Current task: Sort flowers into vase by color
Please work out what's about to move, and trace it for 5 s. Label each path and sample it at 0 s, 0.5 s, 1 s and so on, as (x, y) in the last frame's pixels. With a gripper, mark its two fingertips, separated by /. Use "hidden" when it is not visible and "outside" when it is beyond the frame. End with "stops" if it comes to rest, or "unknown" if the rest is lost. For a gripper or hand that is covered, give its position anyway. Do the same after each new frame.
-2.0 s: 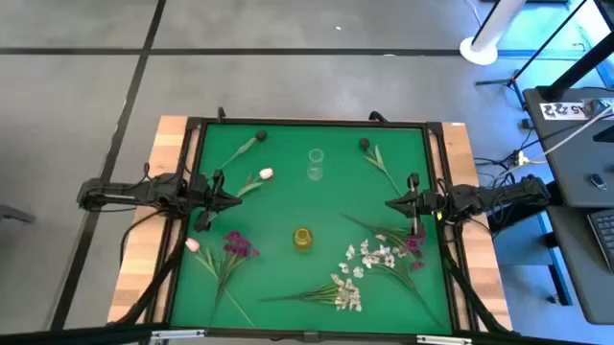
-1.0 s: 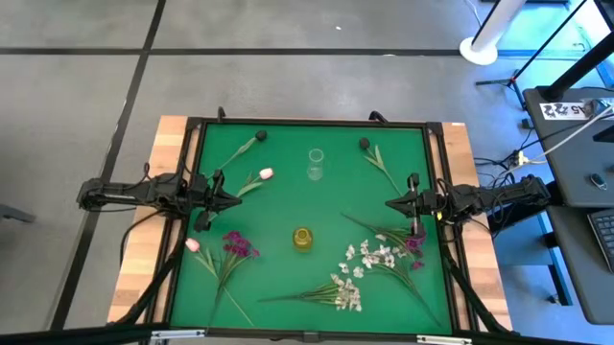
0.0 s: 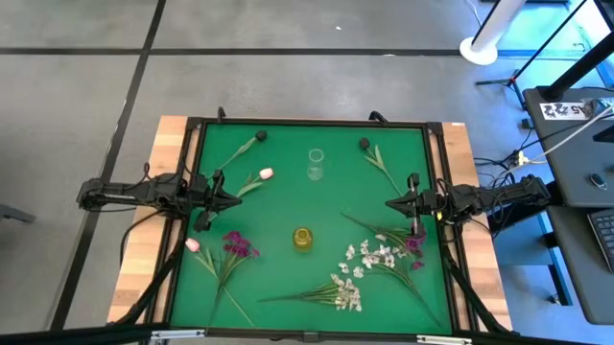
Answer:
robot's right gripper: (386, 204)/(386, 204) (386, 204)/(386, 204) (386, 204)/(386, 204) (386, 204)/(386, 204) (386, 204)/(386, 204) (386, 204)/(386, 204) (386, 204)/(386, 204) (387, 203)/(387, 202) (393, 196)/(393, 195) (384, 194)/(384, 193) (378, 186)/(378, 185)

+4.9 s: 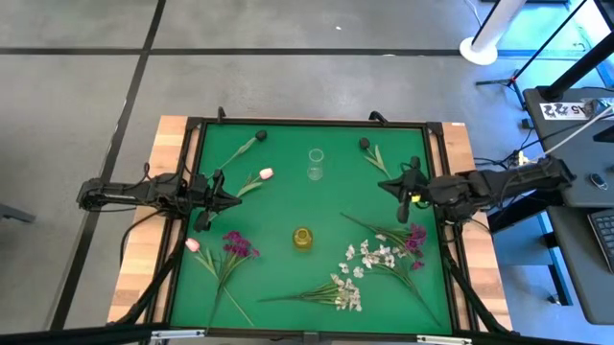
black tulip: (383, 169) (383, 169) (383, 169) (383, 169) (383, 169) (383, 169) (383, 169) (383, 169) (385, 166) (383, 161) (378, 128)
robot's right gripper: (378, 186)/(378, 185) (375, 191)/(375, 191) (377, 207)/(379, 201) (381, 186)/(388, 177) (382, 171)/(390, 165) (379, 176)/(387, 169) (382, 170)/(390, 164) (381, 174)/(389, 169) (385, 172)/(386, 172) (381, 162)/(382, 162) (376, 131)/(376, 130)

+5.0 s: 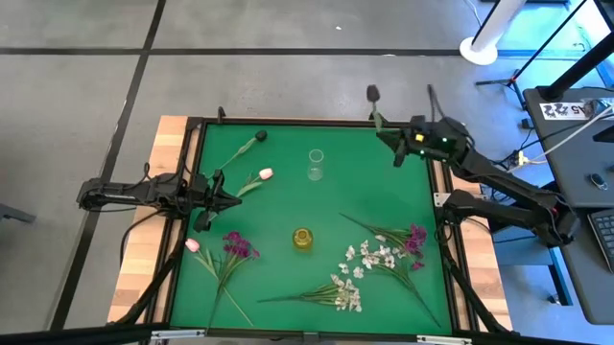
black tulip: (379, 128) (365, 127) (338, 126) (320, 126) (315, 131) (313, 135) (312, 137) (313, 136) (310, 142) stops
robot's right gripper: (377, 132)/(377, 132) (357, 131)/(357, 131) (328, 127)/(328, 127) (316, 130)/(316, 130) (315, 133)/(315, 132) (313, 140)/(313, 139) (313, 141)/(313, 140) (312, 146)/(314, 137) (314, 155)/(317, 143) (340, 161)/(343, 147) (351, 193)/(353, 179)

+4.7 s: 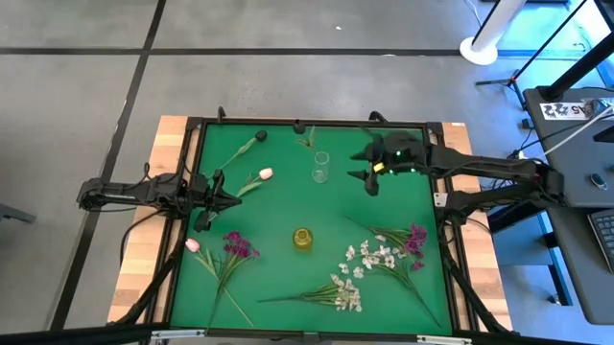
robot's left gripper: (241, 203)/(241, 203) (241, 203)/(241, 203) (241, 203)/(241, 203) (233, 189)/(233, 189) (235, 162)/(235, 162) (235, 155)/(235, 155) (240, 147)/(244, 150) (231, 156)/(237, 161) (233, 149)/(239, 154) (233, 153)/(239, 158) (234, 157)/(235, 158)
robot's right gripper: (348, 176)/(351, 162) (350, 197)/(352, 182) (347, 206)/(349, 192) (343, 206)/(345, 191) stops

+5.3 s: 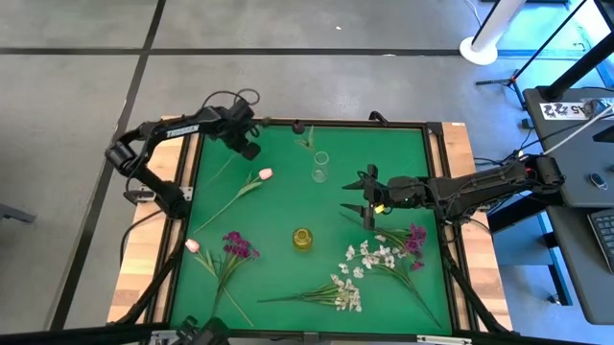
black tulip: (310, 146) (310, 146) (310, 146) (310, 146) (310, 146) (308, 146) (306, 146) (303, 146) (299, 144) (295, 143) (294, 143)
black tulip: (242, 147) (247, 118) (265, 114) (292, 144) (307, 141) (310, 141) (312, 141) (314, 142) (314, 146) (314, 150) (315, 151)
clear glass vase: (320, 167) (320, 167) (320, 167) (320, 167) (320, 167) (318, 166) (317, 166) (314, 166) (310, 166) stops
robot's left gripper: (245, 147)/(245, 147) (255, 106)/(255, 106) (273, 125)/(273, 125) (294, 147)/(294, 147) (313, 141)/(313, 141) (315, 134)/(315, 134) (316, 139)/(316, 139) (315, 143)/(316, 144) (313, 144)/(314, 144) (312, 142)/(315, 148) (296, 154)/(300, 165)

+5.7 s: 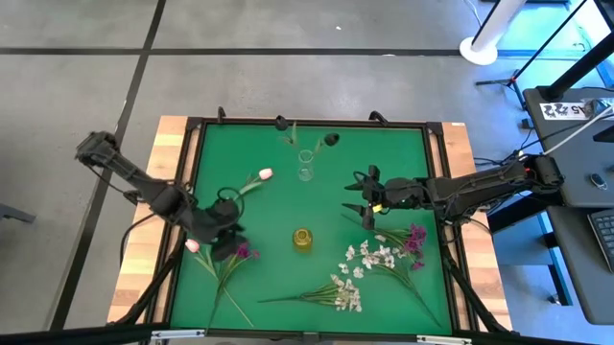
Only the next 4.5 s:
purple flower bunch: (231, 265) (231, 265) (231, 265) (231, 265) (231, 265) (233, 263) (240, 245) (248, 206) (286, 214) (318, 182)
robot's left gripper: (244, 232)/(246, 242) (212, 254)/(217, 261) (220, 265)/(226, 273) (226, 265)/(232, 272) (224, 265)/(230, 272) (230, 271)/(230, 271) (240, 250)/(240, 250) (256, 199)/(256, 199) (282, 214)/(282, 214) (319, 184)/(319, 184)

